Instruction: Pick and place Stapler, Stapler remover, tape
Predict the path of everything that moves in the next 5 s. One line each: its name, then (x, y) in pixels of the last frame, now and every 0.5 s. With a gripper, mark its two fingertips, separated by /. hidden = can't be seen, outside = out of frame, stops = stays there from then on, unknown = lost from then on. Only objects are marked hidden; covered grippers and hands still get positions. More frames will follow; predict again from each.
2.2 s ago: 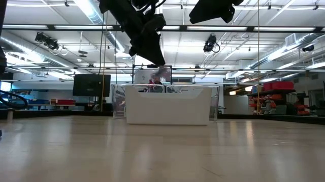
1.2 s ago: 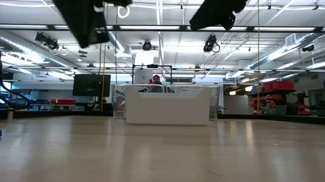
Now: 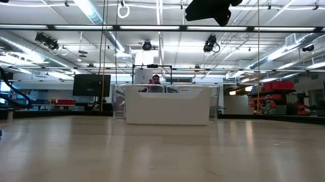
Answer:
black stapler: (1, 133) (1, 133) (0, 133) (0, 132) (1, 130) (6, 94) (72, 11) (131, 36) (147, 56) (149, 83) (151, 90)
robot's left gripper: outside outside outside outside outside outside (37, 14)/(25, 7) (117, 46)/(118, 47) (139, 65)/(143, 63) (146, 91)/(151, 89) (144, 97)/(150, 96)
robot's right gripper: (187, 14)/(187, 19) (187, 14)/(187, 19) (187, 14)/(187, 19) (187, 14)/(187, 19) (187, 14)/(187, 19) (187, 14)/(187, 19) (186, 12)/(186, 17) (186, 7)/(186, 13) (192, 10)/(191, 16) (192, 14)/(191, 19) (193, 17)/(192, 22)

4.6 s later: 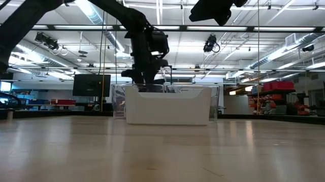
robot's left gripper: (145, 93)/(150, 92) (144, 97)/(150, 96) (144, 99)/(156, 97) (140, 96)/(153, 93) (114, 68)/(123, 65) (97, 46)/(94, 42) (59, 36)/(52, 34) outside outside outside outside
robot's right gripper: (192, 15)/(191, 20) (193, 17)/(192, 21) (193, 17)/(192, 21) (193, 16)/(192, 21) (193, 16)/(192, 21) (195, 19)/(194, 24) (198, 15)/(197, 21) (194, 5)/(192, 11) stops

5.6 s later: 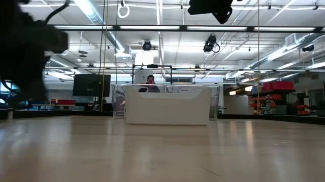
black staple remover: (27, 97) (74, 79) (121, 61) (168, 43) (169, 42) hidden hidden hidden hidden hidden hidden
robot's left gripper: (36, 103)/(38, 103) (129, 52)/(130, 51) (157, 41)/(159, 39) (163, 45)/(166, 41) (163, 44)/(166, 41) (161, 47)/(167, 39) (137, 47)/(141, 37) outside outside outside outside
robot's right gripper: (191, 6)/(190, 12) (190, 7)/(189, 13) (191, 7)/(190, 13) (191, 8)/(190, 14) (191, 9)/(190, 15) (191, 9)/(190, 15) (195, 15)/(193, 20) (195, 15)/(194, 20) (194, 13)/(193, 19) stops

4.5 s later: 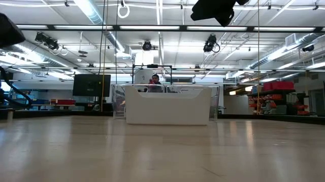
white tape dispenser: hidden hidden (0, 125) (18, 122) (47, 116) (144, 73) (161, 74) (164, 75) hidden hidden hidden
robot's left gripper: outside outside outside outside (60, 114)/(57, 114) (152, 65)/(153, 64) (161, 71)/(163, 71) (161, 71)/(164, 71) stops
robot's right gripper: (194, 13)/(193, 19) (194, 13)/(193, 18) (194, 13)/(193, 18) (194, 13)/(193, 19) (194, 13)/(193, 19) (194, 13)/(193, 19) (194, 13)/(193, 19) (194, 13)/(193, 19) (195, 14)/(193, 20) (193, 16)/(192, 21) outside/(187, 1)

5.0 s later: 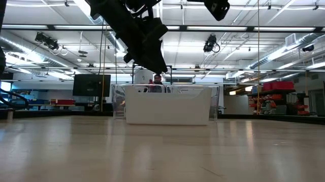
robot's left gripper: (161, 73)/(166, 71) (158, 75)/(163, 73) (143, 27)/(146, 19) (106, 40)/(106, 32) (93, 54)/(92, 48) (91, 41)/(90, 33) (91, 41)/(90, 34) (89, 37)/(86, 28) (89, 37)/(86, 28) (89, 37)/(86, 28) (90, 40)/(88, 32)
robot's right gripper: outside/(187, 1) outside outside outside outside (263, 87)/(260, 89) (256, 26)/(253, 31) (261, 13)/(258, 19) (258, 26)/(255, 30) (255, 45)/(252, 47) (255, 45)/(252, 47)

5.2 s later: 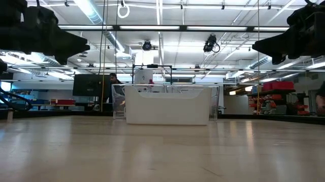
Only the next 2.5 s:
robot's left gripper: (89, 48)/(87, 42) (82, 44)/(74, 39) (82, 40)/(75, 32) stops

